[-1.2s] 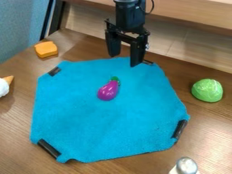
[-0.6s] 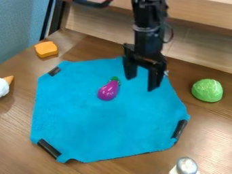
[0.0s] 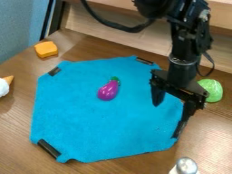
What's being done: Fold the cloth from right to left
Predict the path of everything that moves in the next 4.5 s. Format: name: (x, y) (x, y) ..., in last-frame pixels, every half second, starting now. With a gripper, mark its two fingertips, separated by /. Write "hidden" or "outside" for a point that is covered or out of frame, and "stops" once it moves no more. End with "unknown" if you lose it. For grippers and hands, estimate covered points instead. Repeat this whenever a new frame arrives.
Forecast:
blue cloth: (106, 109) (106, 109) (110, 110) (120, 114) (116, 111) (108, 105) (103, 102) (101, 102) (98, 101) (96, 101)
purple toy eggplant: (109, 90) (109, 90) (114, 91) (125, 95) hidden hidden hidden hidden hidden hidden
black robot gripper: (157, 105)/(183, 121) (162, 118)/(190, 133) (173, 128)/(195, 139) (189, 132)/(196, 136) (166, 112)/(171, 113) (134, 85)/(138, 85) (111, 70)/(117, 70) (102, 73)/(113, 75) (93, 76)/(108, 79) (86, 78)/(105, 82)

